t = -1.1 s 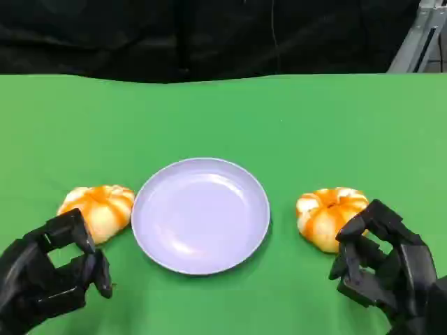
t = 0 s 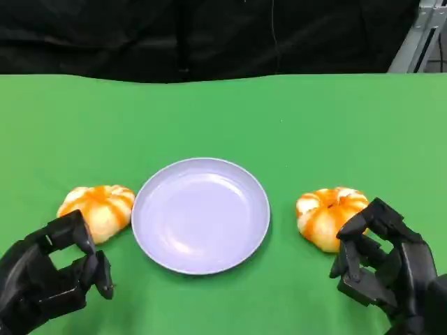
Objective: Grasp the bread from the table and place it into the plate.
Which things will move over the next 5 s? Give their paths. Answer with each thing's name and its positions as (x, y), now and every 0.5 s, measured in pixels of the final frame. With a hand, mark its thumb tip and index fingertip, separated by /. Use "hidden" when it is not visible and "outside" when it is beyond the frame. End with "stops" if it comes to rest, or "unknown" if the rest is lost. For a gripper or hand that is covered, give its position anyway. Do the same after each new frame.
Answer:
left robot hand: (109, 297)/(93, 254) (109, 297)/(93, 254) (109, 297)/(93, 254) (109, 297)/(93, 254) (113, 280)/(100, 242) (114, 266)/(120, 196) (113, 257)/(123, 182) (112, 249)/(121, 177) (103, 237)/(111, 179) (106, 234)/(111, 191) (110, 230)/(115, 191)

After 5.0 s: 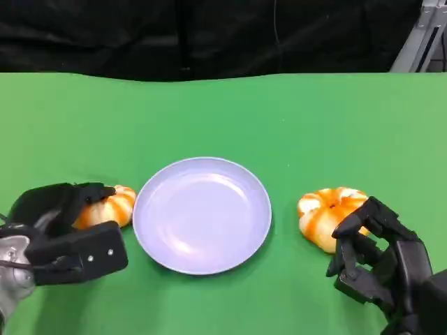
orange striped bread: (100, 211) (97, 193) (136, 151) (178, 179) (194, 208) (197, 216) stops
left robot hand: (110, 230)/(115, 191) (107, 214)/(106, 179) (142, 183)/(143, 142) (181, 207)/(188, 168) (194, 234)/(206, 196) (193, 242)/(213, 200) (203, 251)/(218, 186) (190, 239)/(202, 184) (141, 273)/(144, 238) (109, 307)/(101, 261) (106, 305)/(94, 259)

